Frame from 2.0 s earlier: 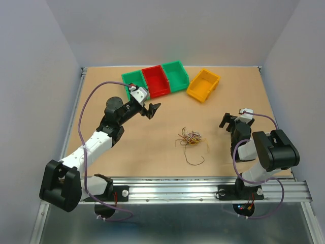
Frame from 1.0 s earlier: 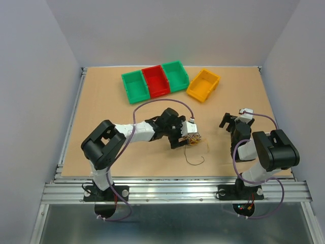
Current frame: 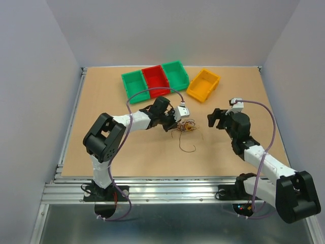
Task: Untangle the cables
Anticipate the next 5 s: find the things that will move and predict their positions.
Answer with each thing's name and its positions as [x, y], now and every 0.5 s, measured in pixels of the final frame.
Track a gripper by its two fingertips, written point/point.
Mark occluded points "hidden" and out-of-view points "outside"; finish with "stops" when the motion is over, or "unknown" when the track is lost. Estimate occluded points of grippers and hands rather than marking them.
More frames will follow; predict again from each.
yellow cable: [188, 126] [187, 125] [184, 122] [178, 118] [176, 118] [175, 121] [176, 123] [179, 124] [179, 121] [178, 118] [176, 114]
dark brown cable: [185, 132] [185, 131] [182, 126] [177, 119] [174, 119] [174, 123] [175, 126] [177, 128] [176, 126] [176, 124] [172, 116]
reddish-brown cable: [184, 126] [183, 125] [180, 122] [174, 118] [172, 119] [172, 123] [173, 126] [175, 128] [174, 126] [175, 124] [173, 118]
red cable: [187, 126] [186, 124] [183, 121] [178, 117] [176, 118] [176, 122] [178, 125] [181, 126] [180, 124] [179, 122] [190, 120]
white cable: [187, 125] [186, 123] [184, 121] [178, 117] [176, 117] [176, 120] [177, 122] [179, 123] [179, 120] [178, 118] [186, 117]
robot's left gripper: [177, 127]/[177, 127] [178, 128]/[178, 128] [165, 109]/[165, 109] [166, 105]/[166, 105] [171, 112]/[171, 112] [174, 115]/[174, 115] [173, 113]/[176, 123] [176, 123]/[176, 124] [175, 121]/[175, 122] [172, 119]/[172, 119] [158, 102]/[158, 102]
robot's right gripper: [207, 115]/[220, 114] [190, 134]/[196, 132] [208, 121]/[208, 121] [203, 123]/[219, 123] [187, 126]/[198, 124] [174, 120]/[178, 119] [179, 121]/[179, 121] [178, 121]/[178, 121] [176, 126]/[184, 121] [182, 123]/[182, 123] [210, 118]/[210, 118]

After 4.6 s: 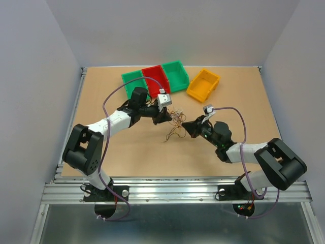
yellow cable: [177, 118] [176, 113] [175, 111] [173, 119] [168, 109] [157, 89] [145, 88] [160, 106] [160, 109] [162, 110] [171, 117]
dark brown cable: [176, 123] [171, 115] [168, 110] [173, 118] [173, 105] [162, 79] [143, 78] [161, 113] [160, 115] [163, 114] [173, 116]
reddish-brown cable: [175, 124] [172, 116] [171, 112] [174, 123] [172, 114] [155, 101] [137, 107] [160, 117] [157, 120] [157, 123] [162, 134]
red cable: [178, 121] [193, 119] [203, 121] [190, 138] [178, 132] [178, 123] [198, 128] [205, 143] [199, 141] stops
white cable: [178, 117] [188, 117] [192, 119] [175, 131] [168, 130] [165, 128] [169, 130] [173, 132] stops
robot's left gripper: [171, 118]/[172, 119] [157, 99]/[157, 100] [152, 97]/[153, 97] [168, 108]/[168, 109] [175, 90]/[175, 90] [157, 42]/[157, 42] [134, 67]/[135, 67] [154, 93]/[155, 94] [155, 96]/[155, 97] [156, 97]/[156, 97] [153, 93]/[164, 109]
robot's right gripper: [182, 123]/[182, 123] [216, 119]/[216, 119] [227, 122]/[236, 129] [190, 129]/[203, 125] [164, 122]/[170, 117] [168, 118]/[169, 118] [200, 116]/[210, 118] [194, 112]/[211, 109] [166, 103]/[176, 94] [169, 99]/[169, 99] [184, 97]/[184, 97]

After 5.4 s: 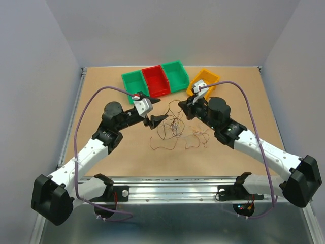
yellow cable: [173, 121] [170, 119] [164, 109] [151, 66] [140, 57] [139, 59] [138, 60] [142, 58] [141, 52] [112, 44] [124, 63]
dark brown cable: [172, 120] [169, 126] [165, 129] [159, 123] [158, 123] [158, 123] [158, 122] [165, 119] [176, 115] [186, 113] [186, 113]
reddish-brown cable: [166, 136] [165, 138] [164, 140] [157, 139] [156, 136] [156, 136] [156, 135] [158, 135] [161, 134] [163, 131] [163, 130]
red cable: [198, 139] [198, 140] [198, 141] [192, 143] [175, 139] [170, 140] [166, 141] [170, 138] [179, 133] [191, 131] [191, 133]
white cable: [177, 132] [176, 132] [175, 132] [168, 131] [169, 131] [168, 131] [167, 132] [169, 130] [173, 128] stops
robot's left gripper: [161, 100]/[168, 115] [169, 108]/[169, 108] [165, 100]/[165, 100] [138, 37]/[138, 37] [116, 7]/[116, 7] [118, 28]/[118, 28] [115, 29]/[115, 29] [110, 20]/[110, 20] [98, 28]/[98, 28] [96, 29]/[96, 29] [115, 41]/[115, 41]
robot's right gripper: [178, 103]/[178, 103] [171, 109]/[180, 101] [161, 124]/[168, 110] [158, 125]/[160, 119] [162, 119]/[162, 118] [160, 127]/[167, 111] [150, 114]/[159, 102] [157, 107]/[157, 107] [207, 94]/[207, 94] [219, 102]/[219, 102] [213, 103]/[213, 103]

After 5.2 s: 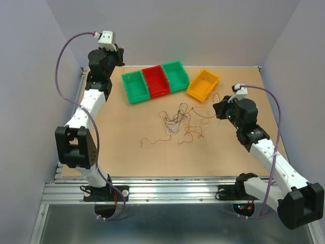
yellow cable: [128, 70] [134, 76] [136, 79] [138, 71] [131, 53] [146, 73] [139, 81] [136, 81] [135, 83] stops
robot's left gripper: [122, 49]/[122, 49] [128, 67]/[128, 67] [130, 57]/[130, 57] [121, 50]/[121, 50] [124, 46]/[124, 46] [136, 56]/[136, 56] [130, 65]/[130, 65] [127, 67]/[127, 67] [131, 75]/[131, 75] stops

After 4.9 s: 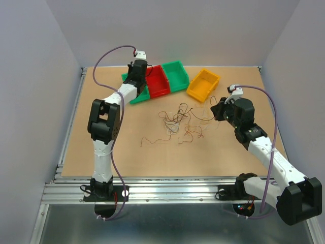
robot's left gripper: [130, 74]/[130, 74] [134, 84]/[136, 84] [129, 79]/[140, 80] [126, 71]/[139, 72] [128, 79]/[137, 80] [129, 80]/[140, 81] [130, 76]/[142, 78] [125, 77]/[136, 78] [126, 80]/[137, 81] [130, 83]/[140, 84] [131, 85]/[140, 86]

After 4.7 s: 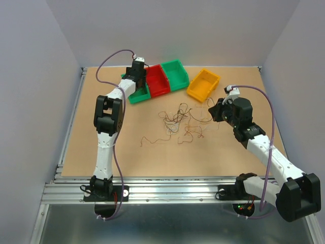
dark brown cable: [186, 113] [185, 113] [184, 113] [184, 111] [184, 111] [184, 110] [184, 104] [184, 101] [187, 80] [181, 62] [164, 71]
white cable: [173, 128] [173, 128] [173, 128] [173, 128] [173, 128] [175, 129] [182, 134] [189, 139] stops
robot's left gripper: [131, 83]/[140, 84] [131, 80]/[141, 81] [153, 82]/[165, 91] [175, 106]/[178, 123] [180, 108]/[182, 121] [186, 107]/[187, 114] [187, 115]/[187, 115] [183, 91]/[183, 91] [184, 69]/[184, 69] [162, 27]/[162, 27] [155, 55]/[155, 55]
robot's right gripper: [208, 109]/[208, 109] [206, 110]/[206, 110] [199, 108]/[199, 108] [198, 105]/[198, 105] [197, 105]/[197, 105] [196, 105]/[196, 105] [198, 103]/[201, 103] [196, 108]/[206, 104] [181, 115]/[187, 110] [171, 110]/[175, 107] [181, 102]/[188, 98]

